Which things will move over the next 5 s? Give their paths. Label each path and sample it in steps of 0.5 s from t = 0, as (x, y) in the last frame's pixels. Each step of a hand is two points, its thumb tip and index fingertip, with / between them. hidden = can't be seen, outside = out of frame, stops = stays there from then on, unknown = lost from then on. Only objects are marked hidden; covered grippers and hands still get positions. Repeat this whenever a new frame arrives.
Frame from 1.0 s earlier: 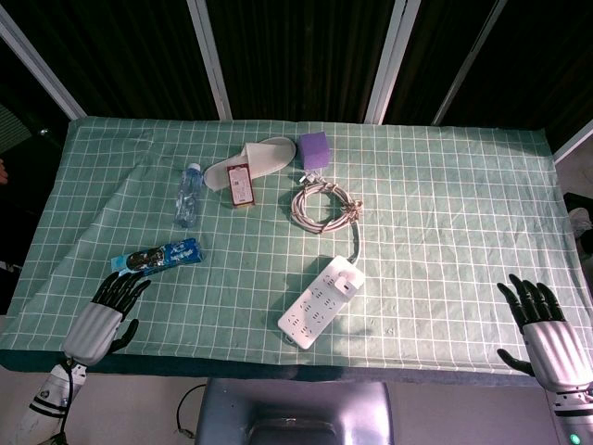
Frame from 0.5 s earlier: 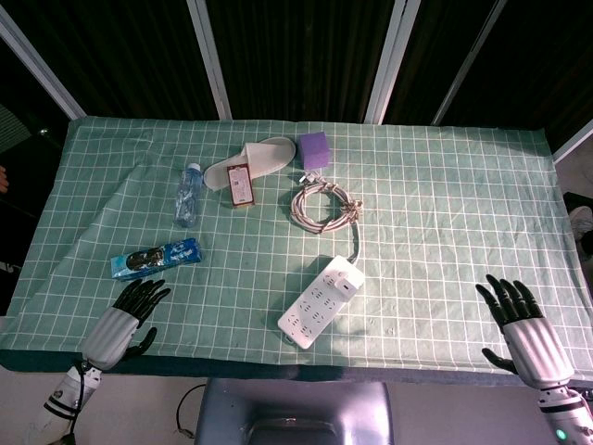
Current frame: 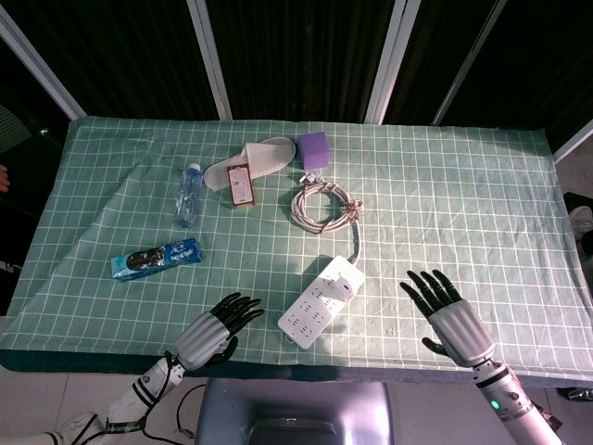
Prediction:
white charger plug: (344, 286) (344, 286) (344, 286) (344, 286) (344, 286) hidden hidden hidden hidden hidden (359, 287)
left robot hand: (235, 337)/(264, 311) (277, 333)/(307, 309) (294, 339)/(324, 317) (301, 346)/(330, 326) (301, 349)/(330, 329) (300, 350)/(329, 330) stops
right robot hand: (423, 339)/(400, 283) (395, 330)/(367, 276) (380, 324)/(352, 271) (371, 321)/(342, 269) (364, 317)/(332, 267) (355, 310)/(322, 268) (349, 305)/(324, 278) (348, 302)/(326, 281) (348, 300)/(327, 284) (352, 300)/(332, 281) (376, 300)/(360, 277)

